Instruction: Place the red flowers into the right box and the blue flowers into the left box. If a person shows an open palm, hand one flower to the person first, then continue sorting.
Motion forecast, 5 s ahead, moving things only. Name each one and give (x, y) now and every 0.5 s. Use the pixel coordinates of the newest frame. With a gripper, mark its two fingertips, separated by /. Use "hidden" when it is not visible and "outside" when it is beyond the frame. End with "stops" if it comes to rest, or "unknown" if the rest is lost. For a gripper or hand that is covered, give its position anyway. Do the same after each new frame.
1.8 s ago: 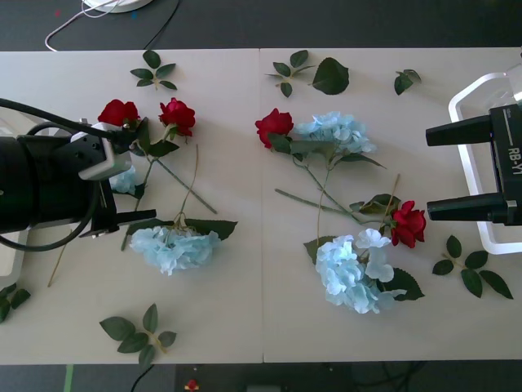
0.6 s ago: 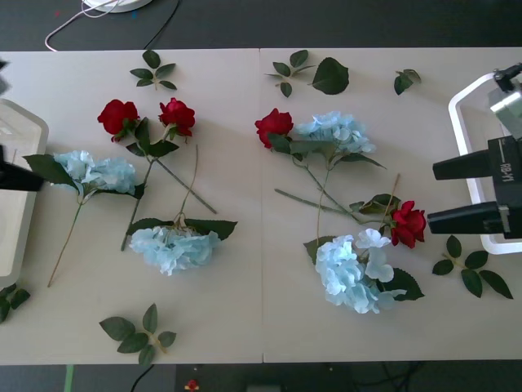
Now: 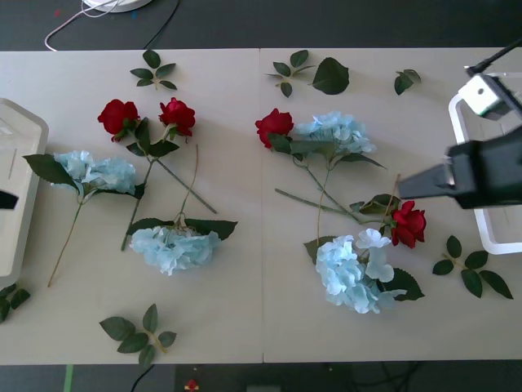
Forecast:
blue hydrangea: (88, 186) (88, 186) (88, 186) (88, 186) (88, 186) (88, 186) (95, 188) (79, 148) (65, 118) hidden hidden
red rose: (374, 216) (374, 216) (374, 216) (374, 216) (374, 216) (372, 217) (369, 215) (368, 217) (364, 215) (356, 205) (349, 196)
blue hydrangea: (363, 263) (363, 263) (363, 263) (363, 263) (363, 263) (362, 257) (352, 233) (343, 234) (338, 237) (338, 232) (337, 228)
left gripper: (17, 202)/(0, 184) (44, 238)/(10, 222) (66, 238)/(30, 222) (87, 237)/(49, 221) (106, 237)/(66, 222) (108, 239)/(68, 224) (90, 231)/(74, 223) (64, 188)/(55, 183) (49, 158)/(41, 153) outside outside
right gripper: (408, 184)/(398, 189) (418, 222)/(367, 176) (415, 226)/(372, 185) (411, 230)/(376, 194) (400, 237)/(372, 205) (382, 240)/(357, 212) (372, 229)/(359, 215) (376, 221)/(364, 207) (379, 218)/(365, 200) (378, 220)/(358, 198) (376, 223)/(351, 197)

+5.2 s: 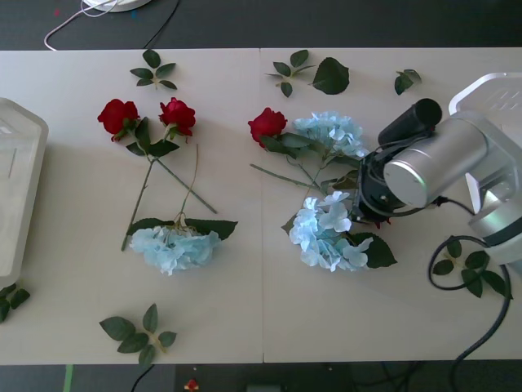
blue hydrangea: (337, 226) (337, 226) (340, 219) (344, 209) (349, 219) (378, 250) (392, 265) stops
blue hydrangea: (328, 149) (328, 149) (328, 147) (326, 138) stops
left gripper: outside outside outside outside outside (58, 106)/(3, 131) (82, 116)/(32, 144) (107, 130)/(62, 161) (131, 145)/(83, 169) (153, 152)/(105, 172) (168, 149)/(127, 172)
right gripper: (375, 225)/(348, 196) (365, 226)/(340, 194) (353, 212)/(338, 194) (348, 200)/(341, 192) (364, 211)/(357, 203) (402, 241)/(396, 231) (428, 272)/(417, 240) (414, 252)/(409, 204) (373, 218)/(377, 175) (352, 209)/(358, 172) (346, 207)/(354, 173)

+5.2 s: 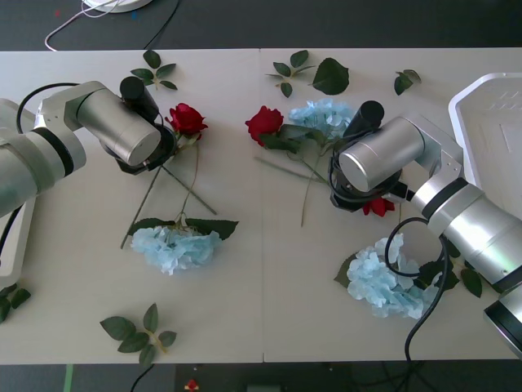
red rose: (142, 144) (142, 144) (142, 144) (142, 144) (142, 140) (141, 138) (127, 116) (119, 81) (113, 44) (102, 17) (74, 29)
red rose: (170, 152) (171, 150) (170, 147) (169, 147) (169, 147) (169, 147) (162, 136) (164, 115) (168, 92) (164, 77) (129, 94)
red rose: (290, 146) (290, 151) (290, 156) (318, 178) (336, 224) (338, 234) stops
red rose: (348, 186) (355, 189) (376, 184) (425, 177) (399, 191) (390, 194) (390, 194) (393, 194) (397, 194) (400, 194) hidden
blue hydrangea: (326, 136) (327, 136) (333, 132) (336, 130) (336, 139) stops
left gripper: (175, 149)/(135, 172) (172, 147)/(135, 170) (164, 145)/(128, 167) (156, 143)/(120, 164) (152, 145)/(130, 160) (148, 149)/(138, 156) (129, 125)/(122, 130) outside outside outside outside
right gripper: (344, 206)/(352, 173) (346, 196)/(351, 180) (364, 183)/(366, 174) (407, 180)/(407, 171) (429, 197)/(411, 158) (425, 213)/(405, 164) (399, 220)/(387, 172) (389, 216)/(383, 180) (386, 209)/(382, 188) (383, 204)/(381, 195) outside

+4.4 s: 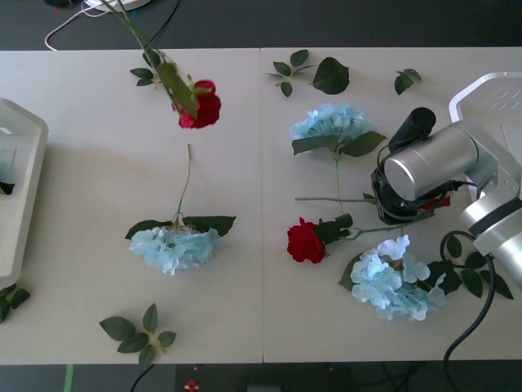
red rose: (108, 15) (79, 26) (51, 38) (65, 71) (125, 123) stops
red rose: (171, 73) (136, 91) (101, 108) (96, 128) (129, 149) stops
red rose: (400, 194) hidden hidden hidden hidden (520, 128) (520, 135) stops
left gripper: outside outside outside outside outside outside (36, 48)/(0, 39) (69, 65)/(21, 62) (124, 94)/(55, 101) (158, 109)/(93, 123) (161, 116)/(101, 134)
right gripper: (383, 204)/(381, 195) outside outside outside outside outside outside outside (520, 225)/(506, 194) (520, 243)/(493, 203) (518, 263)/(480, 210)

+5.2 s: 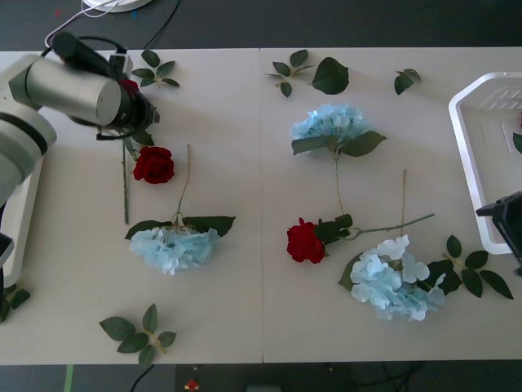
red rose: (125, 127) (125, 127) (125, 127) (125, 127) (125, 127) (125, 127) (125, 127) (125, 127) (127, 129) (139, 120) (153, 80)
red rose: (131, 150) (131, 150) (131, 150) (131, 150) (132, 150) (132, 150) (132, 150) (133, 150) (138, 150) (146, 146) (161, 116)
red rose: (338, 235) (338, 235) (338, 235) (338, 235) (338, 235) (338, 235) (338, 235) (338, 235) (338, 235) (336, 232) (333, 226)
blue hydrangea: (398, 268) (398, 268) (398, 268) (398, 268) (398, 268) (398, 268) (398, 268) (401, 270) (417, 282) (462, 293) (503, 230)
left gripper: (158, 118)/(99, 137) (154, 136)/(97, 158) (157, 121)/(103, 152) (148, 109)/(109, 144) (143, 111)/(110, 147) (138, 113)/(110, 151) (135, 117)/(111, 154) (135, 124)/(114, 156) (133, 137)/(123, 150) (140, 132)/(134, 138) (155, 97)/(149, 104)
right gripper: (516, 272)/(476, 212) (430, 252)/(436, 189) (405, 252)/(436, 202) (399, 225)/(449, 216) (388, 234)/(441, 226) (378, 243)/(433, 237) (376, 249)/(425, 243) (386, 249)/(415, 245) (399, 254)/(408, 250) (431, 262)/(437, 255) (485, 224)/(489, 216)

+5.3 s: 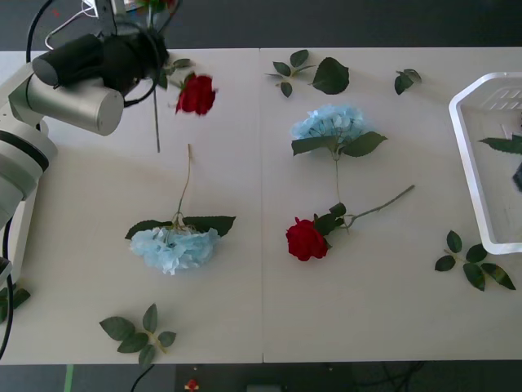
red rose: (155, 45) (168, 29) (181, 13) (207, 3) (212, 3) (166, 8) (80, 17) (20, 35) (57, 90) (94, 144) (116, 177)
red rose: (171, 80) (189, 48) (207, 17) (228, 2) hidden hidden hidden (41, 72) (61, 105) (82, 137) (94, 157)
blue hydrangea: (514, 154) (516, 109) (518, 64) (512, 20) (494, 27) (450, 61) (394, 79) (347, 94) (336, 96) (326, 98) (320, 100)
left gripper: (160, 63)/(154, 69) (163, 37)/(157, 43) (166, 10)/(160, 16) outside outside outside outside outside outside outside outside
right gripper: (514, 178)/(520, 171) outside outside outside outside (433, 101)/(439, 92) (365, 133)/(369, 122) (307, 159)/(311, 147) (291, 162)/(294, 149) (275, 164)/(278, 150) (265, 166)/(268, 151)

